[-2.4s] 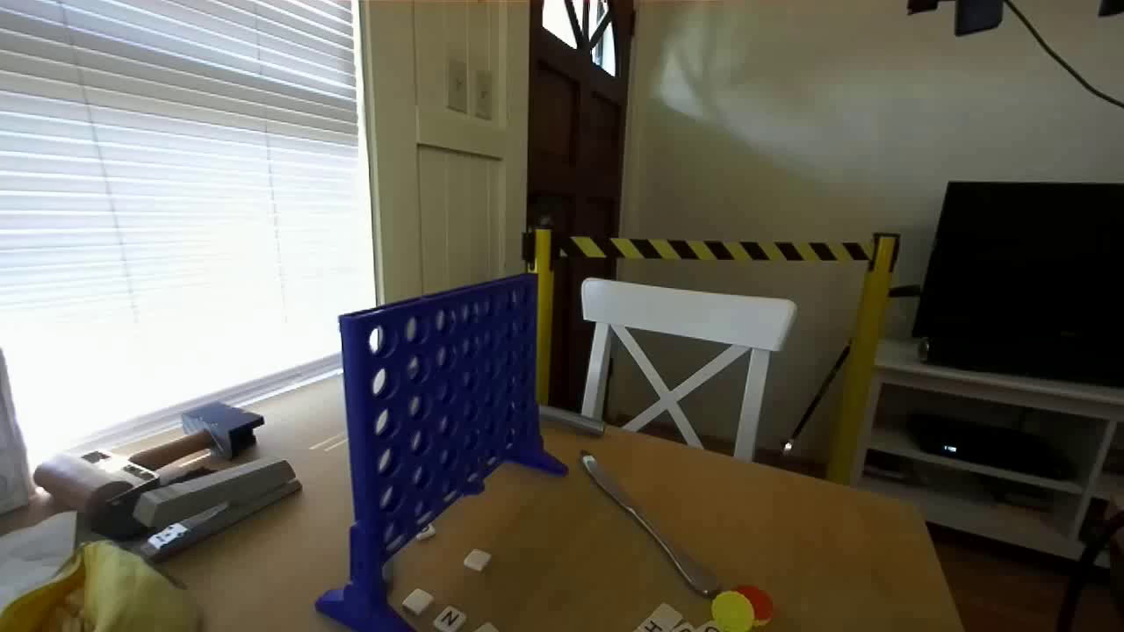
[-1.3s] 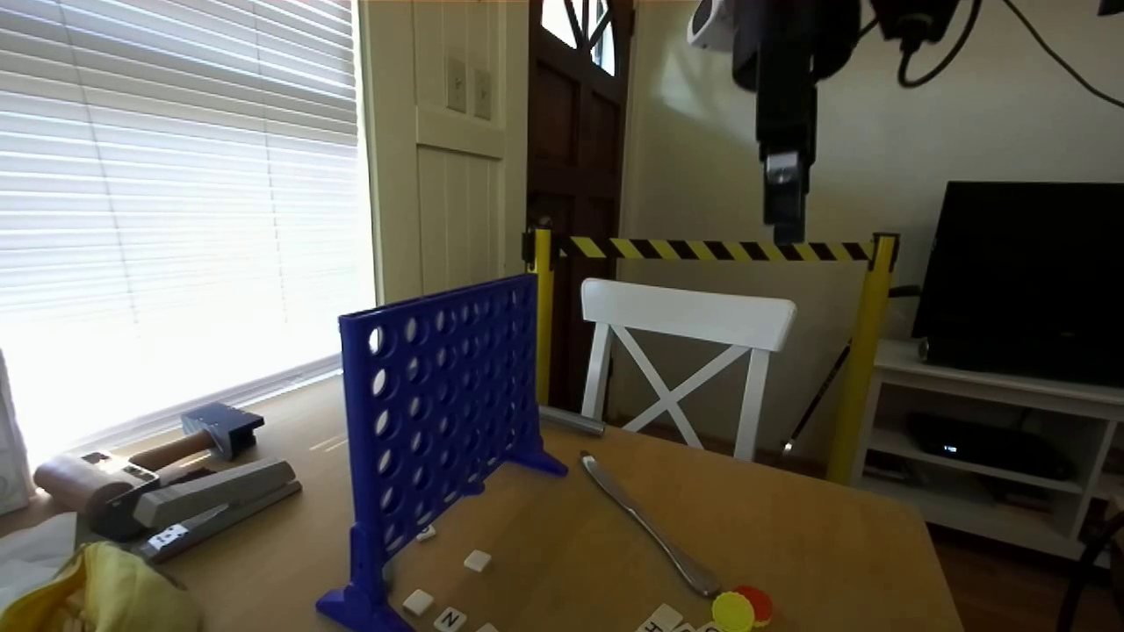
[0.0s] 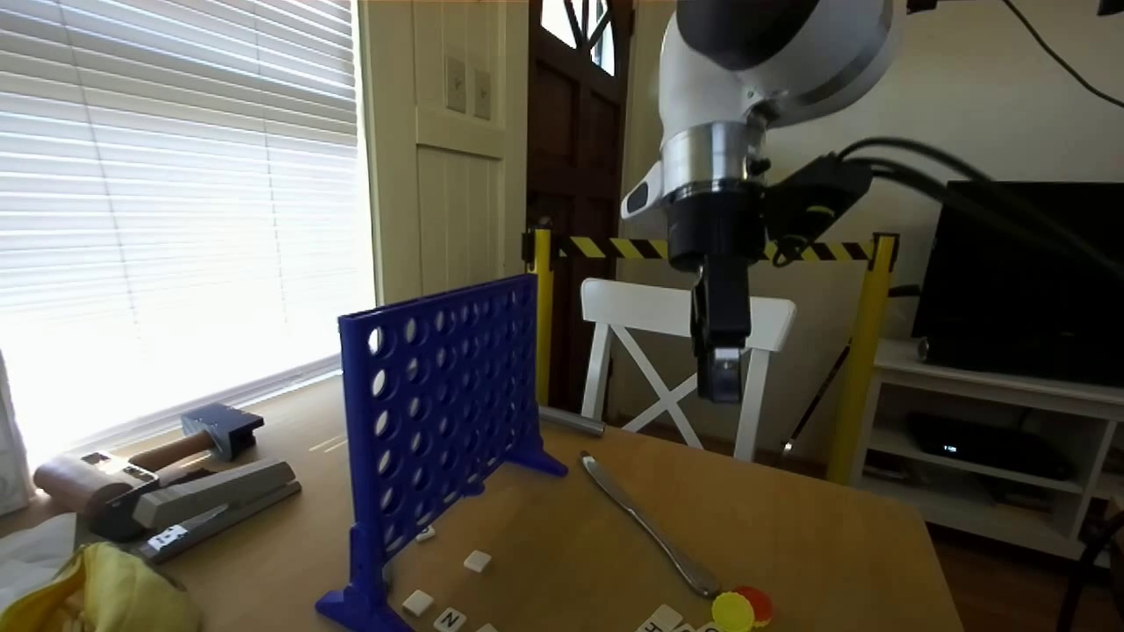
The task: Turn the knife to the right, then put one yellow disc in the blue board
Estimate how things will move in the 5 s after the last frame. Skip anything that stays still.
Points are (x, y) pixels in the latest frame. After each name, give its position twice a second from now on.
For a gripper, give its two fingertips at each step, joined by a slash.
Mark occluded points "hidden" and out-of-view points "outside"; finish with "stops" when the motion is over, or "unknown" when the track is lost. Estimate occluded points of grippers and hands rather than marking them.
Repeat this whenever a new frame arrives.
gripper: (714, 396)/(727, 400) (703, 512)/(722, 521) (720, 559)/(735, 556) (719, 569)/(733, 569) (717, 580)/(731, 583) (709, 585)/(727, 589) (681, 571)/(698, 577) (658, 564)/(679, 574) (667, 570)/(697, 575) (706, 566)/(743, 566) (724, 582)/(760, 586)

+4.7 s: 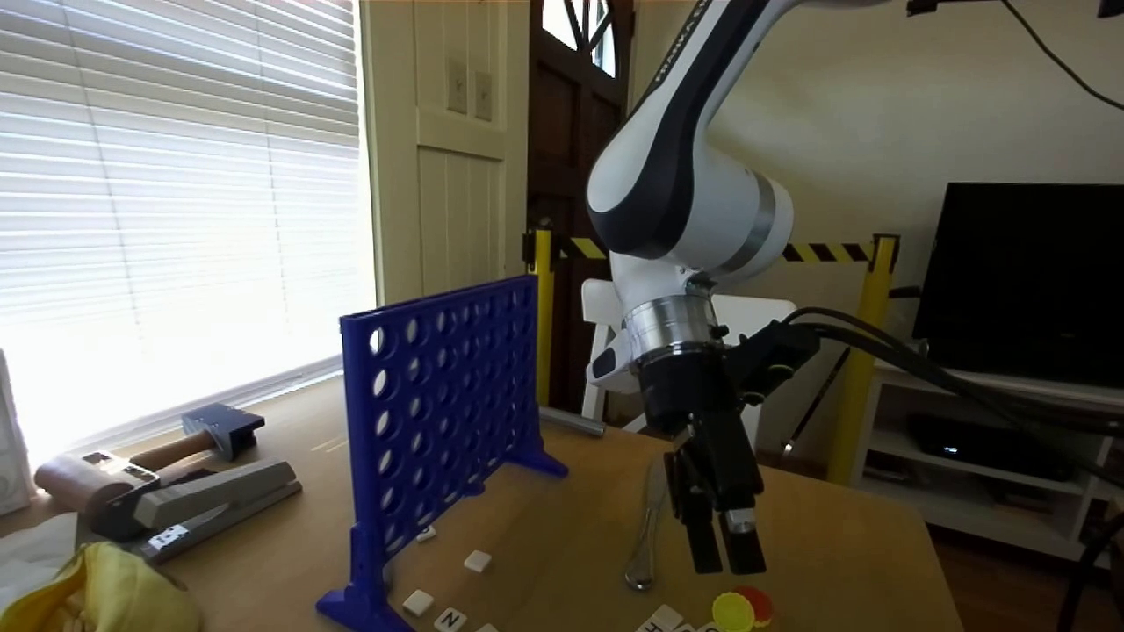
yellow disc: (732, 613) (732, 613) (732, 613) (732, 613) (736, 616) (744, 622) (755, 629) (746, 605) (730, 463) (718, 319) (647, 266)
gripper: (715, 570)/(751, 572) (727, 588)/(765, 593) (716, 592)/(756, 598) (716, 598)/(757, 605) (722, 613)/(752, 620) (726, 619)/(752, 626) (744, 627)/(754, 630) (744, 620)/(749, 621) (700, 460)/(707, 460) (696, 280)/(707, 278) (692, 270)/(703, 268)

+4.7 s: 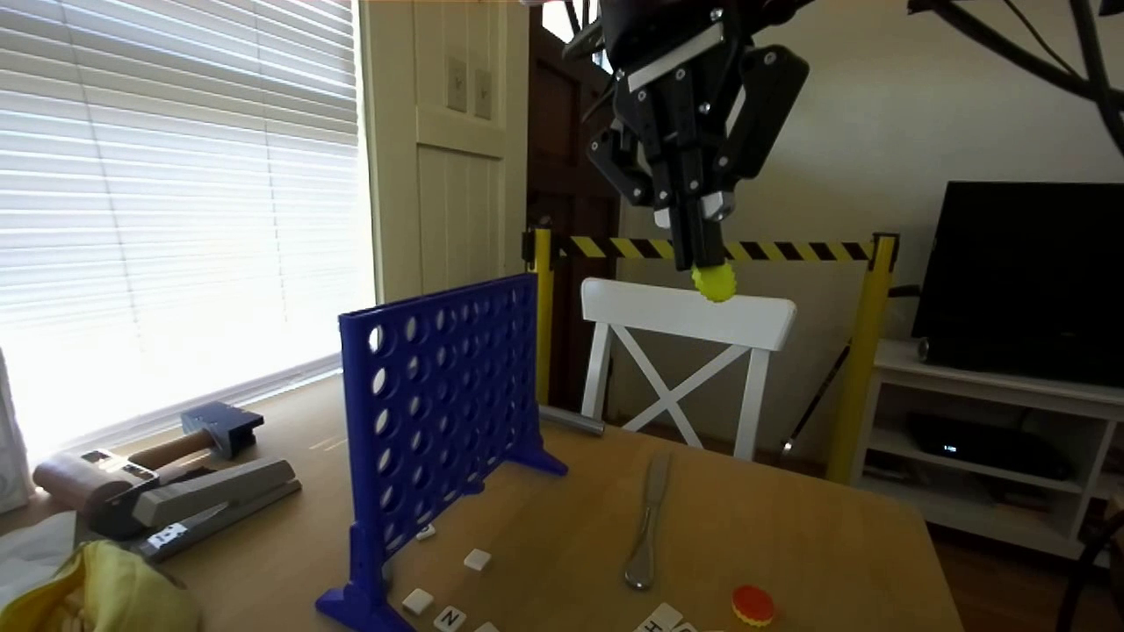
yellow disc: (713, 279) (588, 255) (465, 249) (417, 255) (431, 257) (449, 263) (456, 271) (457, 272) (457, 272) (458, 272) (465, 279)
gripper: (695, 269)/(706, 267) (619, 259)/(627, 258) (445, 226)/(452, 227) (402, 243)/(410, 245) (427, 245)/(434, 246) (442, 253)/(449, 255) (448, 260)/(455, 261) (447, 262)/(454, 264) (449, 263)/(456, 265) (451, 263)/(457, 265) (461, 273)/(468, 274)

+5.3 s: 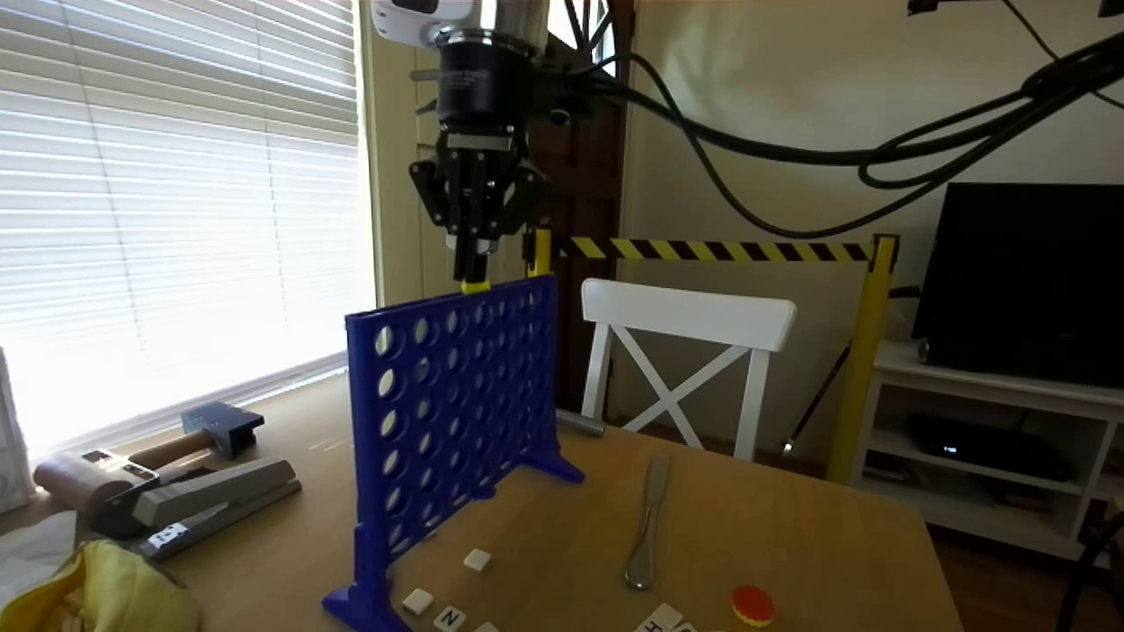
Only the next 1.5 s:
yellow disc: (476, 290) (482, 443) (483, 474) (483, 474)
gripper: (468, 281)/(475, 282) (455, 278)/(488, 285) (417, 181)/(487, 196) (554, 49)/(649, 28)

